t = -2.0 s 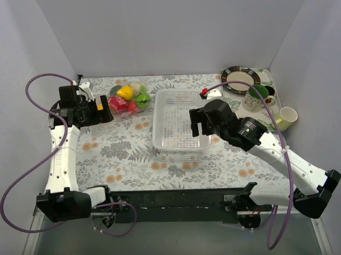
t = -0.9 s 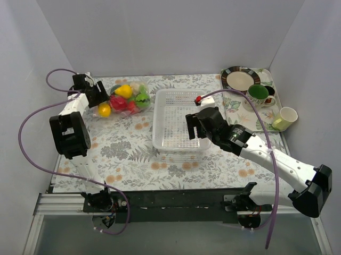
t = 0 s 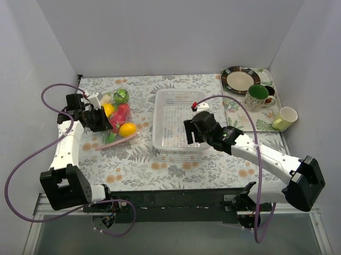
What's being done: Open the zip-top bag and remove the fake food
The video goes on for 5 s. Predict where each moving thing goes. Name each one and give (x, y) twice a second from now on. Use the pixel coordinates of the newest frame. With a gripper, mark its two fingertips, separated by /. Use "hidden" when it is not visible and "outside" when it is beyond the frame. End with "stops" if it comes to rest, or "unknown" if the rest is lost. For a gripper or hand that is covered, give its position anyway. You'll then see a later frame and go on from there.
clear zip-top bag: (117, 120) (117, 120) (116, 120) (115, 117) (113, 111) (125, 122) (126, 146) (127, 146) (126, 147) (127, 150) (126, 153)
white plastic basket: (181, 121) (181, 121) (181, 121) (181, 121) (181, 121) (185, 121) (188, 123) stops
yellow fake lemon: (127, 130) (127, 130) (128, 130) (127, 128) (125, 124) (129, 114) (131, 126) (134, 127) (134, 129) (134, 132) (135, 137)
red fake dragon fruit: (115, 123) (115, 123) hidden (116, 122) (116, 119) (122, 124) (120, 142) (124, 144) (125, 146) (124, 149) (126, 152)
dark green fake avocado: hidden hidden hidden (102, 123) (102, 121) (109, 129) (108, 146) (110, 151) (110, 153) (110, 154) (112, 156)
light green fake cucumber: hidden hidden hidden hidden hidden (128, 143) (120, 161) (127, 164) (128, 165) (128, 167) (130, 169)
small green fake watermelon: (121, 96) (121, 96) (121, 96) (121, 96) (120, 93) (142, 124) (145, 165) (149, 161) (149, 161) (150, 162) (151, 162)
small red fake apple: (123, 110) (123, 110) (124, 110) (124, 110) (123, 107) (136, 129) (134, 161) (141, 159) (143, 160) (143, 162) (145, 163)
robot's left gripper: (112, 128)/(113, 128) (105, 129)/(122, 131) (115, 136)/(131, 143) (110, 136)/(124, 145) (115, 134)/(117, 135) (114, 101)/(115, 102) (112, 117)/(113, 117) (115, 121)/(116, 122) (116, 125)/(117, 126) (111, 121)/(125, 129) (142, 111)/(153, 124)
robot's right gripper: (188, 136)/(203, 131) (182, 133)/(197, 129) (181, 132)/(195, 128) (179, 131)/(193, 127) (179, 127)/(193, 123) (176, 124)/(188, 117) (158, 129)/(167, 115) (145, 130)/(151, 115) (138, 124)/(142, 114) (139, 122)/(139, 122) (139, 126)/(139, 126)

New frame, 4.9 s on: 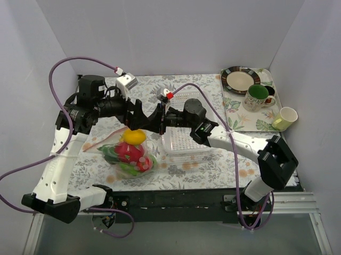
clear zip-top bag: (126, 153) (128, 154) (130, 150) (130, 151) (131, 152) (131, 152) (133, 150) (144, 139) (144, 135) (145, 135) (144, 140)
white plastic basket: (188, 123) (188, 123) (188, 123) (188, 123) (188, 123) (188, 123) (189, 122) (192, 120) stops
yellow fake lemon: (134, 137) (137, 138) (139, 136) (139, 137) (139, 139) (140, 140) (141, 137) (152, 122) (153, 119) (153, 121) (150, 128)
red fake dragon fruit: (126, 152) (129, 153) (130, 149) (130, 151) (132, 154) (133, 154) (134, 152) (145, 139) (146, 137) (148, 137) (148, 143)
dark green fake avocado: (111, 156) (115, 158) (117, 152) (116, 155) (118, 156) (119, 157) (121, 155) (133, 146) (134, 142) (135, 142) hidden
light green fake cucumber: (129, 169) (134, 169) (132, 167) (134, 168) (137, 169) (138, 169) (140, 167) (149, 156) (150, 154) (151, 153) (153, 157)
small green fake watermelon: (151, 163) (153, 161) (154, 163) (155, 160) (156, 158) (157, 158) (157, 158) hidden hidden hidden (168, 146)
small red fake apple: (144, 164) (148, 162) (147, 163) (149, 162) (151, 161) (152, 161) (154, 159) (163, 149) (164, 148) (165, 147) (166, 151)
robot's left gripper: (138, 109)/(151, 121) (145, 124)/(149, 132) (141, 118)/(150, 131) (144, 114)/(150, 124) (147, 125)/(149, 129) (147, 126)/(147, 128) (143, 127)/(144, 129) (121, 131)/(123, 132) (96, 123)/(110, 133) (105, 114)/(117, 123) (114, 121)/(125, 128)
robot's right gripper: (138, 125)/(138, 125) (141, 127)/(141, 127) (143, 124)/(143, 124) (142, 128)/(142, 128) (143, 129)/(143, 129) (143, 130)/(143, 130) (145, 126)/(145, 126) (157, 110)/(157, 110) (159, 109)/(159, 109) (158, 110)/(158, 110) (155, 120)/(155, 120)

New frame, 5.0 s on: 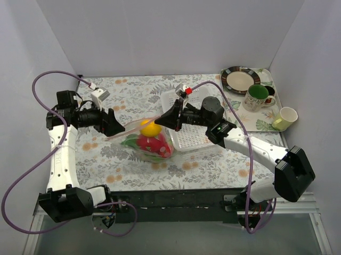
clear zip-top bag: (144, 140) (144, 142) (131, 127) (119, 118) (124, 127) (127, 133) (126, 136) (125, 136) (126, 135) (127, 137) (127, 139)
yellow fake lemon: (150, 128) (150, 132) (130, 122) (120, 126) (128, 141) (139, 146) (142, 150) (141, 151) (142, 151) (146, 152) (153, 154)
red fake dragon fruit: (148, 143) (148, 146) (134, 136) (123, 121) (128, 126) (135, 131) (137, 134) (137, 134) (137, 134) (139, 136) (141, 138)
dark green fake avocado: hidden hidden hidden hidden hidden (113, 139) (116, 141) (117, 142) (118, 142) (121, 145) (123, 149)
light green fake cucumber: (153, 158) (153, 159) (133, 148) hidden hidden hidden (125, 147) (126, 146) (127, 146) hidden hidden
yellow fake pear: hidden hidden hidden (114, 104) (118, 117) hidden hidden (120, 128) (123, 127) (126, 130) (127, 133)
small green fake watermelon: (168, 146) (168, 146) (154, 139) (131, 110) (126, 107) (122, 113) (120, 113) (120, 113) (123, 113) (122, 115) (120, 118)
small red fake apple: (166, 151) (166, 152) (149, 144) (132, 123) (130, 120) (138, 126) hidden (129, 122) (131, 122) (132, 123) (132, 126)
robot's left gripper: (115, 121)/(125, 128) (126, 128)/(131, 131) (116, 102)/(117, 102) (102, 92)/(103, 92) (118, 138)/(119, 138) (137, 145)/(138, 145) (133, 141)/(141, 145) (87, 118)/(100, 120) (93, 122)/(104, 122) (104, 128)/(104, 128) (101, 129)/(101, 129)
robot's right gripper: (154, 121)/(154, 121) (154, 125)/(154, 125) (152, 125)/(153, 121) (151, 120)/(153, 116) (147, 137)/(148, 134) (144, 153)/(147, 149) (147, 153)/(152, 148) (143, 151)/(151, 142) (138, 152)/(148, 141) (139, 152)/(150, 142) (145, 157)/(156, 147)

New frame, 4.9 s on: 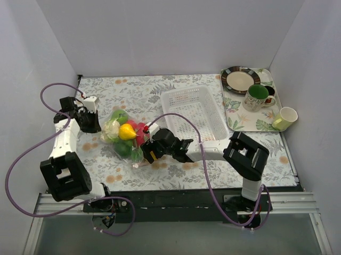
clear zip-top bag: (127, 139) (128, 139) (128, 140) (128, 136) (128, 139) (128, 141) (127, 142) (125, 142) (123, 143) (129, 146) (131, 144)
yellow fake lemon: (151, 154) (164, 158) (172, 158) (188, 111) (195, 128) stops
red fake dragon fruit: (141, 138) (142, 138) (143, 138) (142, 137) (141, 136) (140, 137) (140, 137) (138, 136) (139, 137) (150, 144) (165, 135)
dark green fake avocado: (123, 149) (124, 149) (125, 150) (123, 148) (124, 151) (124, 153) (125, 153) (125, 154) (127, 154) (133, 154) (138, 149)
yellow fake pear: (127, 132) (128, 134) (128, 135) (129, 135) (127, 138) (124, 139) (124, 139) (124, 140) (125, 141) (132, 142) (134, 136)
white fake cauliflower: (111, 131) (111, 132) (111, 133) (109, 129) (109, 135) (108, 141) (108, 142) (108, 143) (108, 144) (115, 143) (117, 140)
small green fake watermelon: (120, 117) (120, 118) (120, 120) (118, 115) (116, 121) (112, 123) (111, 124) (110, 125) (108, 126) (115, 128) (114, 127)
small red fake apple: (132, 125) (132, 126) (131, 127) (129, 125) (127, 129) (125, 129) (125, 129) (124, 129) (123, 128) (129, 130) (128, 128)
robot's left gripper: (101, 129)/(102, 129) (100, 130)/(101, 130) (99, 130)/(100, 130) (96, 118)/(97, 118) (98, 125)/(99, 125) (95, 135)/(96, 135) (96, 138)/(97, 138) (96, 140)/(97, 140) (94, 140)/(95, 140) (95, 141)/(96, 141) (91, 139)/(92, 140)
robot's right gripper: (144, 156)/(155, 146) (152, 160)/(160, 152) (161, 161)/(169, 152) (172, 108)/(184, 102) (187, 117)/(202, 112) (170, 133)/(179, 127) (156, 157)/(166, 148) (141, 155)/(151, 147) (150, 154)/(150, 154) (158, 155)/(158, 155) (172, 170)/(172, 170)

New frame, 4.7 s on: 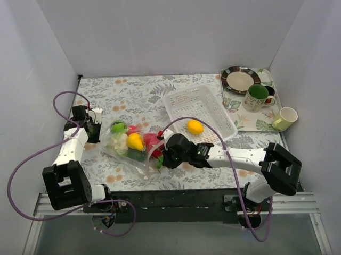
clear zip-top bag: (132, 147) (130, 142) (129, 137) (129, 138) (127, 139) (124, 142) (125, 143) (125, 143) (127, 143) (129, 144) (130, 143)
yellow fake lemon: (195, 127) (195, 127) (195, 127) (195, 131) (194, 139) hidden (196, 135) (196, 135) (196, 135) (195, 136) (194, 137)
red fake dragon fruit: (154, 147) (171, 128) (187, 110) (191, 108) (190, 113) (186, 113) stops
dark green fake avocado: (136, 154) (139, 146) (141, 139) (141, 140) (139, 141) (134, 145) (134, 147) (137, 147) (141, 149) (153, 152) hidden
light green fake cucumber: hidden hidden (134, 133) (134, 134) (132, 135) (127, 138) (129, 139) (132, 139) (134, 140) stops
yellow fake pear: (135, 142) (133, 133) (131, 125) (130, 126) (127, 127) (121, 131) (124, 130) (128, 130) (130, 131) stops
white fake cauliflower: (118, 143) (116, 139) (113, 135) (113, 137) (110, 139) (106, 141) (109, 140) (113, 139) (117, 139) (116, 140) (114, 140)
small green fake watermelon: (118, 129) (112, 125) (107, 122) (106, 124) (105, 128) (102, 132) (107, 127) (111, 126) (114, 126) (113, 127) (111, 127)
small red fake apple: (132, 131) (126, 126) (120, 123) (119, 124) (116, 126) (112, 129) (116, 127) (120, 126) (124, 126) (124, 127) (121, 127)
robot's left gripper: (95, 141)/(96, 141) (90, 138)/(91, 138) (88, 137)/(89, 137) (89, 140)/(90, 140) (87, 145)/(88, 146) (82, 150)/(83, 151) (94, 144)/(95, 144) (96, 143)/(97, 144) (101, 143)/(102, 143) (95, 144)/(95, 145) (92, 145)/(93, 145)
robot's right gripper: (164, 163)/(164, 163) (172, 167)/(172, 167) (184, 128)/(184, 128) (196, 117)/(198, 117) (179, 115)/(196, 108) (161, 138)/(169, 130) (147, 149)/(155, 138) (141, 154)/(149, 140) (139, 154)/(145, 144) (156, 158)/(162, 148) (189, 126)/(201, 122)

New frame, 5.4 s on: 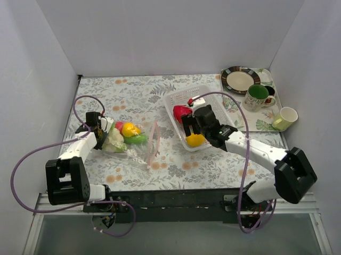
clear zip-top bag: (131, 142) (132, 141) (129, 142) (126, 142) (124, 143) (129, 145) (134, 145) (139, 141) (139, 146) (136, 150) (134, 152)
light green fake cucumber: (136, 139) (134, 145) (134, 146) (134, 147) (134, 148) (148, 147) (172, 138) hidden hidden (199, 131) (199, 131)
yellow fake pear: (131, 130) (134, 134) (134, 134) (133, 135) (132, 137) (135, 138) (138, 138) (146, 137) (148, 139) (143, 144) (142, 144)
white fake cauliflower: (114, 140) (115, 135) (115, 135) (116, 136) (117, 139) (118, 140) (119, 140) (125, 135) (125, 143) (122, 144) (121, 145)
small green fake watermelon: (111, 127) (114, 124) (115, 124) (116, 125) (117, 126) (117, 126) (117, 125) (122, 120) (119, 128) stops
small red fake apple: (120, 127) (125, 126) (126, 126) (126, 126) (126, 127) (127, 129) (129, 129) (137, 127) (136, 131) (134, 133) (134, 134)
robot's left gripper: (94, 146)/(95, 147) (97, 138)/(98, 138) (98, 136)/(98, 136) (97, 137)/(98, 137) (98, 141)/(98, 141) (98, 142)/(98, 142) (99, 141)/(100, 142) (106, 123)/(107, 123) (102, 144)/(103, 144) (100, 144)/(100, 144) (101, 141)/(102, 141)
robot's right gripper: (185, 126)/(202, 120) (165, 141)/(171, 133) (145, 153)/(150, 141) (139, 158)/(145, 144) (133, 155)/(138, 144) (144, 156)/(147, 150) (168, 147)/(174, 142) (200, 124)/(209, 122) (190, 125)/(208, 119) (169, 154)/(175, 147) (155, 164)/(157, 161)

